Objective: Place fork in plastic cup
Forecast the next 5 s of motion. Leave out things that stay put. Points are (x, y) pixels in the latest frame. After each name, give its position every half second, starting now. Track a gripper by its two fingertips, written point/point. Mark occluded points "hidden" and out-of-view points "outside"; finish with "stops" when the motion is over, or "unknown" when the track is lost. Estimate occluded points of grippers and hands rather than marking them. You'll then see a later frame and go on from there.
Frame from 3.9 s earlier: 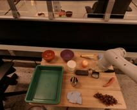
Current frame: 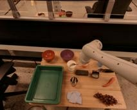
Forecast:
metal fork: (80, 65) (81, 63) (85, 59) (90, 58) (95, 57) (98, 57) (100, 57) (101, 58) (100, 57) (101, 58) (101, 59)
robot's right gripper: (79, 63)/(79, 63) (81, 61)/(80, 60) (85, 58)/(84, 57) (90, 57)/(90, 57) (94, 57)/(94, 56) (98, 56)/(98, 55) (101, 58)/(101, 57) (102, 58)/(102, 58) (102, 57)/(102, 57) (102, 58)/(102, 58) (101, 59)/(101, 59)

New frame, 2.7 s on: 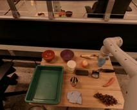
metal fork: (99, 57) (100, 58) (101, 58) (100, 57) (101, 58) (101, 59) stops
robot's right gripper: (100, 56)/(100, 56) (102, 59)/(102, 58) (102, 58)/(102, 57) (102, 58)/(102, 57) (102, 59)/(102, 58) (101, 59)/(101, 59) (101, 60)/(101, 59) (101, 59)/(101, 59) (101, 59)/(101, 59) (102, 59)/(102, 58) (102, 61)/(101, 56)

